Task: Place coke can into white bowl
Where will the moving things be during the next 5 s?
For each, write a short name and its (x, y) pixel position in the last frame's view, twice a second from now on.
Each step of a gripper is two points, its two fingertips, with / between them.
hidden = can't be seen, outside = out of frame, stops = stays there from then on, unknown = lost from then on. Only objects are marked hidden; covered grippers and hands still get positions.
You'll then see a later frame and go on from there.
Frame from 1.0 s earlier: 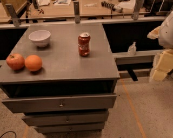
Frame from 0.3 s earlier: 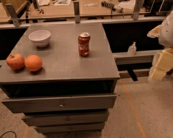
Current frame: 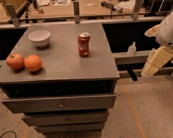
red coke can: (84, 44) (84, 44) (84, 44) (84, 44) (84, 44) (84, 44) (84, 44) (78, 41) (65, 33) (58, 26) (57, 25)
robot gripper: (145, 75)/(145, 34) (122, 61)/(129, 27) (110, 56)/(119, 26) (103, 56)/(113, 28) (95, 55)/(106, 30) (86, 55)/(96, 33) (80, 51)/(87, 37) (75, 48)/(80, 36) (62, 41)/(68, 29) (55, 33)/(60, 21) (54, 32)/(59, 20)

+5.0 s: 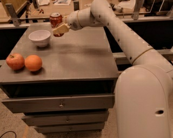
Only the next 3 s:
red coke can: (57, 25) (50, 21) (45, 21) (40, 25) (38, 27) (38, 29) (37, 31)
robot gripper: (54, 32)/(59, 20) (45, 26)/(52, 17) (39, 26)/(46, 18) (35, 29)/(42, 21) (33, 31)/(40, 23) (33, 33)/(39, 25) (33, 35)/(38, 26)

